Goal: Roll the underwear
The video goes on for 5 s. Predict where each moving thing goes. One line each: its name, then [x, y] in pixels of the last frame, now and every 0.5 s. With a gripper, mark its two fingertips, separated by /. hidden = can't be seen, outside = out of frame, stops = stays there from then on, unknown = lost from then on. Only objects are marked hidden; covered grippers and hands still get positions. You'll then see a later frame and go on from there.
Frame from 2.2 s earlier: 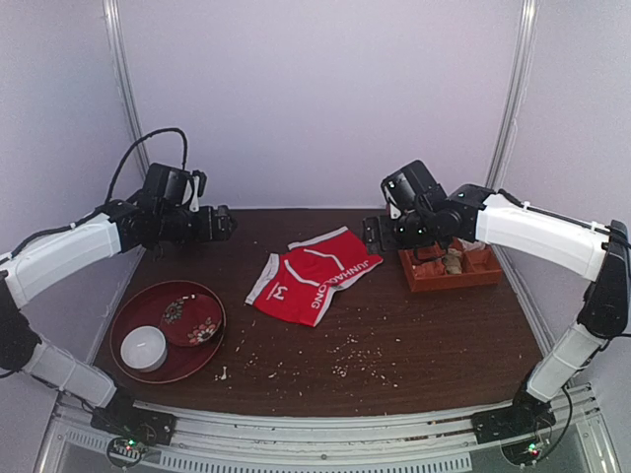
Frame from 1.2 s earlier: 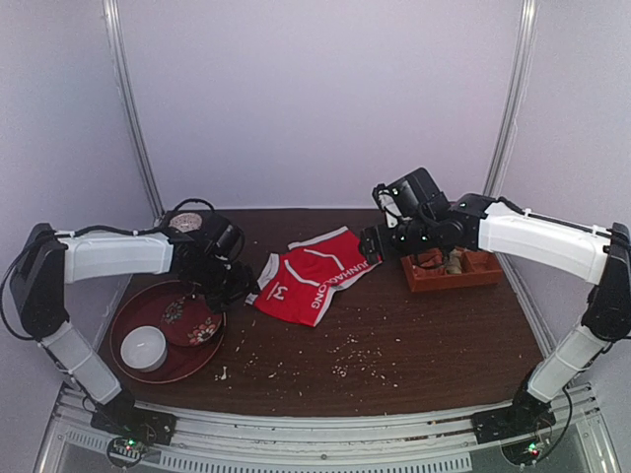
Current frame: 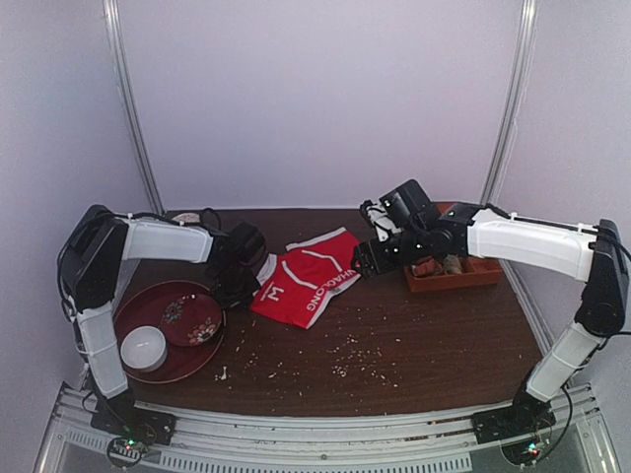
red underwear with white trim: [311, 278] [310, 279] [310, 279] [310, 279] [310, 279] [307, 285] [305, 292] [308, 290] [313, 281] [321, 275] [324, 274]
left gripper: [246, 304]/[259, 289] [246, 302]/[258, 289] [246, 301]/[256, 290] [247, 299]/[256, 290] [247, 296]/[252, 290] [235, 295]/[240, 292] [241, 280]/[246, 277] [271, 251]/[276, 249] [302, 237]/[307, 234] [323, 231]/[327, 228] [334, 234]/[339, 231]
right gripper: [363, 278]/[352, 264] [335, 312]/[321, 297] [310, 336]/[295, 321] [309, 338]/[293, 323] [310, 341]/[295, 325] [301, 337]/[289, 323] [301, 331]/[290, 318] [319, 318]/[308, 304] [341, 301]/[333, 287] [350, 294]/[345, 281] [358, 295]/[354, 281]

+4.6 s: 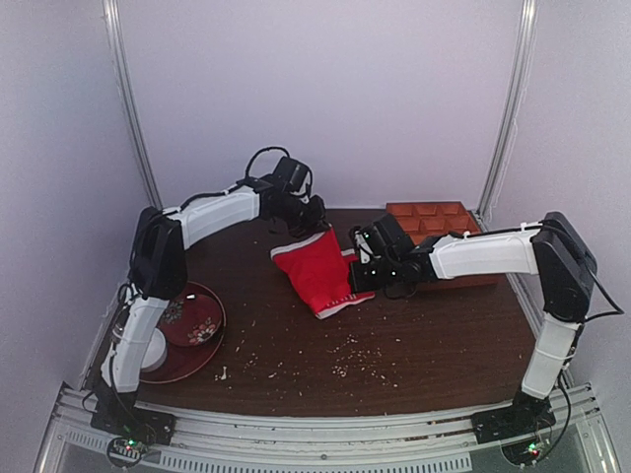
left gripper: [326, 230]/[331, 227] [336, 235]/[341, 232] [341, 239]/[346, 236] [342, 243]/[348, 237] [322, 251]/[331, 243] [320, 279]/[330, 272] [322, 299]/[333, 293] [321, 302]/[332, 296] [322, 300]/[333, 295] [325, 297]/[334, 292] [323, 305]/[332, 300]
right gripper: [353, 293]/[348, 280] [360, 295]/[355, 282] [365, 296]/[361, 283] [369, 294]/[365, 283] [373, 287]/[368, 276] [378, 292]/[373, 280] [381, 296]/[375, 285] [381, 296]/[375, 285] [378, 295]/[372, 285] [369, 295]/[365, 287] [372, 298]/[370, 291]

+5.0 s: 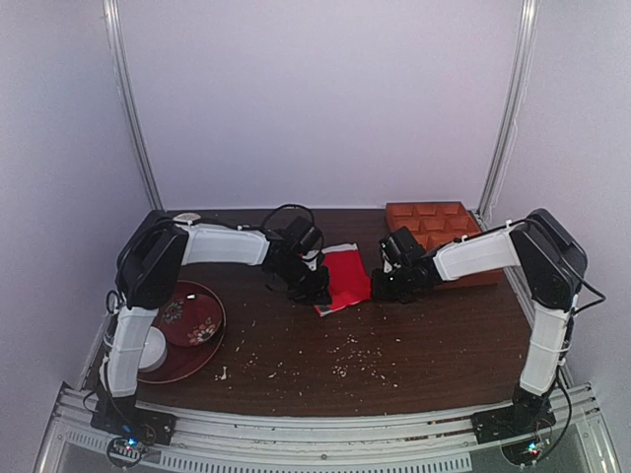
red underwear with white trim: [331, 277] [334, 278] [337, 280] [339, 283] [338, 300] [336, 313] stops
left gripper: [322, 305]/[331, 301] [323, 305]/[332, 301] [320, 309]/[327, 304] [316, 312]/[323, 308] [310, 305]/[319, 301] [306, 298]/[317, 294] [309, 303]/[322, 301] [320, 310]/[334, 308] [327, 315]/[341, 314] [331, 318]/[347, 318] [336, 325]/[353, 325]
right gripper: [373, 299]/[371, 292] [375, 300]/[372, 293] [374, 304]/[371, 297] [373, 308]/[369, 302] [371, 328]/[367, 322] [376, 332]/[370, 324] [379, 305]/[372, 297] [370, 297]/[364, 290] [368, 300]/[363, 294] [367, 289]/[363, 284] [367, 288]/[363, 283]

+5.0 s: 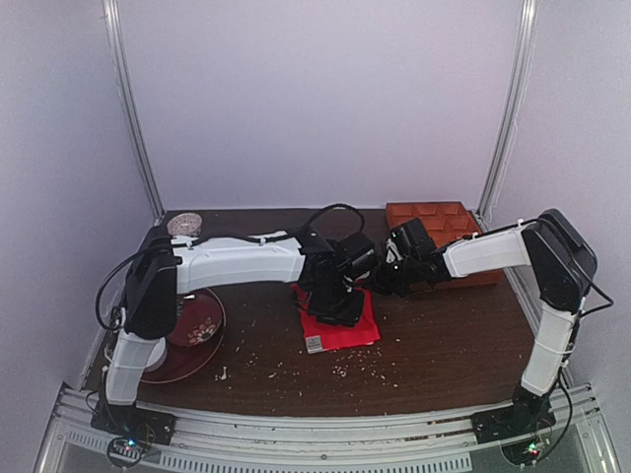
red underwear with white trim: [335, 312] [332, 312] [320, 317] [314, 320] [314, 320] [313, 319] [313, 318] [313, 318] [309, 315] [304, 311] [297, 309]
left gripper: [336, 325]/[354, 325] [320, 338]/[341, 338] [295, 349]/[317, 350] [302, 345]/[324, 350] [323, 359]/[341, 366] [328, 368]/[343, 375] [329, 371]/[341, 379] [332, 372]/[344, 380] [319, 361]/[334, 366] [305, 348]/[323, 350] [290, 340]/[306, 339]
right gripper: [367, 288]/[363, 283] [368, 294]/[364, 289] [360, 306]/[356, 301] [355, 313]/[351, 308] [354, 313]/[350, 308] [353, 311]/[349, 306] [353, 309]/[349, 305] [353, 310]/[349, 305] [350, 305]/[346, 299] [347, 298]/[343, 293] [333, 291]/[329, 285]

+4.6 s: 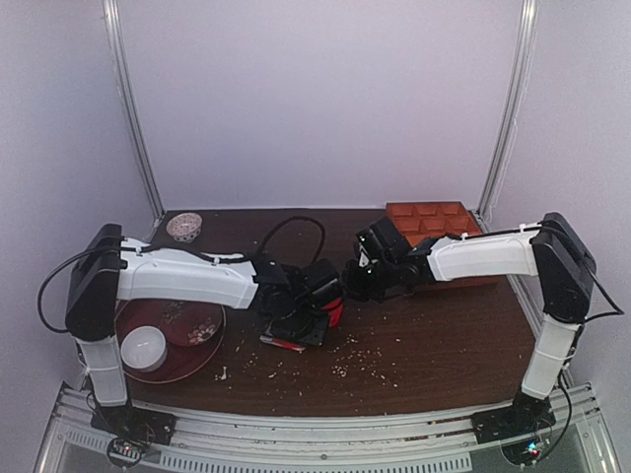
red underwear with white trim: [303, 310] [295, 308] [288, 306] [285, 304] [282, 304] stops
left gripper: [301, 345]/[319, 346] [286, 338]/[300, 337] [271, 331]/[281, 327] [262, 326]/[273, 322] [255, 324]/[265, 321] [250, 325]/[260, 322] [248, 329]/[258, 326] [244, 325]/[254, 321] [243, 301]/[256, 295] [258, 309]/[271, 304] [258, 322]/[272, 320]
right gripper: [346, 297]/[342, 291] [328, 289]/[324, 283] [310, 281]/[305, 275] [304, 281]/[299, 276] [298, 283]/[293, 277] [295, 284]/[290, 278] [292, 283]/[287, 277] [290, 278]/[284, 272] [293, 271]/[284, 264] [309, 276]/[301, 270] [312, 280]/[303, 274]

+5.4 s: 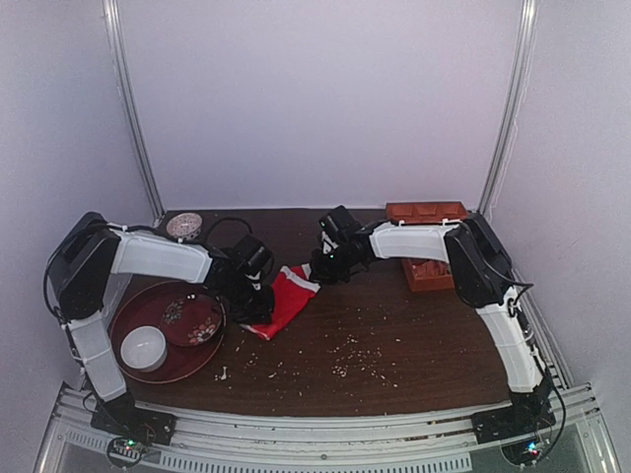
red underwear with white trim: [280, 303] [280, 302] [280, 302] [290, 306] [302, 310] stops
left gripper: [258, 324]/[272, 322] [252, 299]/[266, 295] [247, 302]/[261, 297] [258, 316]/[271, 311] [268, 327]/[280, 322] [266, 310]/[279, 305] [257, 321]/[270, 316] [257, 325]/[270, 320] [256, 325]/[268, 320] stops
right gripper: [317, 284]/[309, 278] [329, 277]/[319, 272] [337, 291]/[328, 285] [343, 300]/[334, 293] [345, 309]/[335, 301] [338, 326]/[326, 316] [310, 314]/[298, 304] [317, 350]/[305, 341] [323, 352]/[310, 341] [327, 356]/[316, 345] [324, 358]/[314, 348]

